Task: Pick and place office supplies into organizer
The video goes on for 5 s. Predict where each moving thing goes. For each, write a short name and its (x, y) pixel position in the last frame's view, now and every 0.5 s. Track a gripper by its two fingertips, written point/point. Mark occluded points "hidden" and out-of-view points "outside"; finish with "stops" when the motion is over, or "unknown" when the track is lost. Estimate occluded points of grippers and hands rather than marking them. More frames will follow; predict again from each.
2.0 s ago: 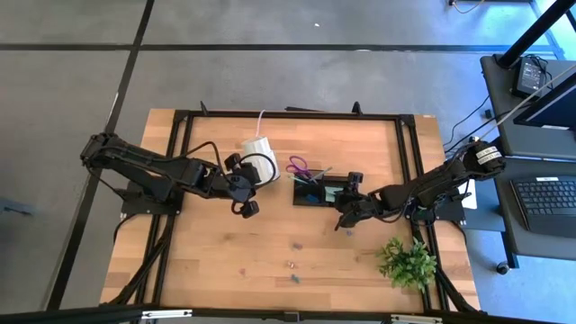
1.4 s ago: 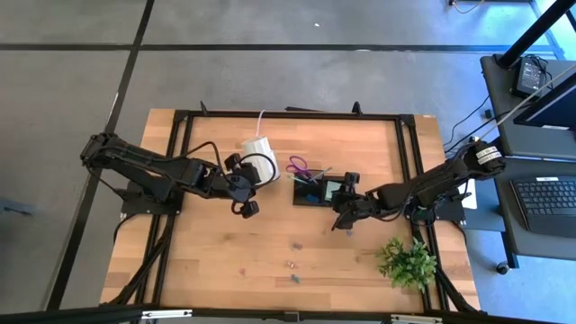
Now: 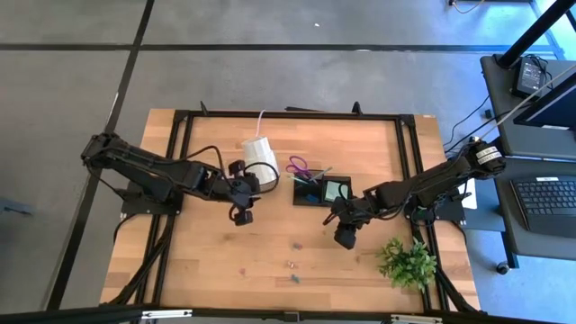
robot's left gripper: (259, 191)/(260, 198) (254, 193)/(255, 200) (246, 192)/(247, 198) stops
robot's right gripper: (335, 233)/(337, 229) (338, 234)/(339, 228) (340, 234)/(340, 228) (348, 240)/(347, 234) (349, 234)/(348, 228) (351, 236)/(349, 225) (349, 240)/(347, 225) (350, 241)/(348, 226) (350, 238)/(349, 229) stops

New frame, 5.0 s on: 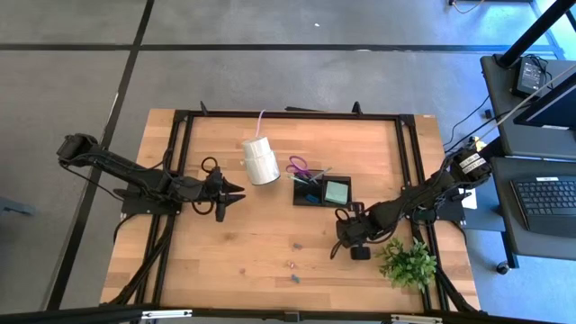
robot's right gripper: (350, 234)/(349, 231) (332, 221)/(332, 218) (311, 201)/(312, 197) (307, 200)/(308, 196) (308, 200)/(308, 197) (309, 201)/(309, 195) (310, 213)/(310, 205) (339, 249)/(338, 241) (351, 262)/(352, 254) (356, 266)/(357, 258) (357, 264)/(358, 256)

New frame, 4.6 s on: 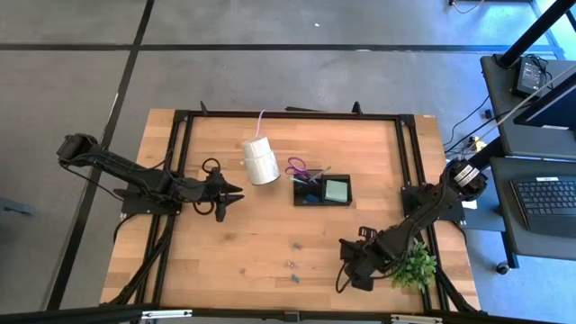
robot's right gripper: (356, 265)/(357, 258) (358, 264)/(359, 256) (357, 266)/(358, 255) (357, 265)/(359, 254) (357, 265)/(359, 254) (359, 263)/(360, 255) (359, 261)/(359, 257) (350, 258)/(350, 254) (331, 233)/(331, 230) (310, 204)/(311, 200) (312, 199)/(312, 196)

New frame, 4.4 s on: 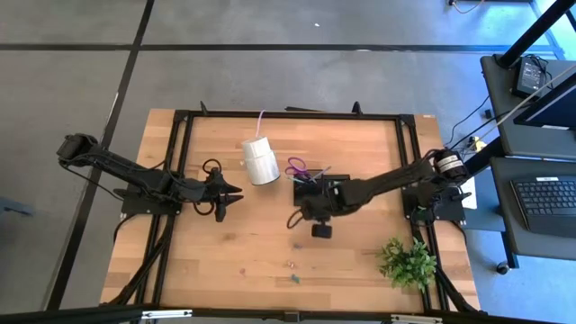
robot's right gripper: (313, 212)/(313, 208) (311, 199)/(311, 195) (314, 198)/(314, 194) (314, 198)/(314, 194) (314, 198)/(315, 194) (313, 200)/(315, 194) (306, 227)/(306, 220) (299, 243)/(301, 237) (291, 242)/(294, 236) (296, 249)/(301, 245) (296, 251)/(301, 247)

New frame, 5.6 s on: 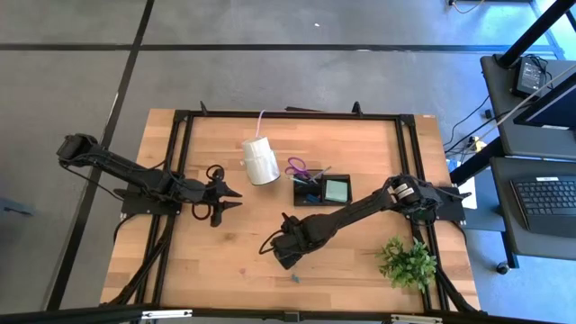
robot's right gripper: (295, 252)/(304, 245) (294, 255)/(304, 246) (298, 253)/(305, 246) (299, 250)/(305, 245) (299, 247)/(302, 244) (300, 246)/(303, 243) (301, 242)/(303, 240) (312, 228)/(314, 226) (306, 205)/(308, 203) (304, 198)/(306, 196) (304, 198)/(306, 195)

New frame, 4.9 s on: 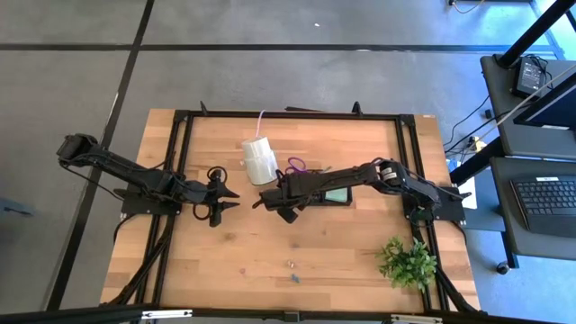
robot's right gripper: (304, 198)/(306, 195) (303, 197)/(306, 194) (302, 198)/(306, 194) (300, 216)/(304, 211) (294, 245)/(294, 236) (299, 254)/(293, 240) (299, 253)/(291, 242) (301, 253)/(294, 243) (302, 255)/(296, 246) stops

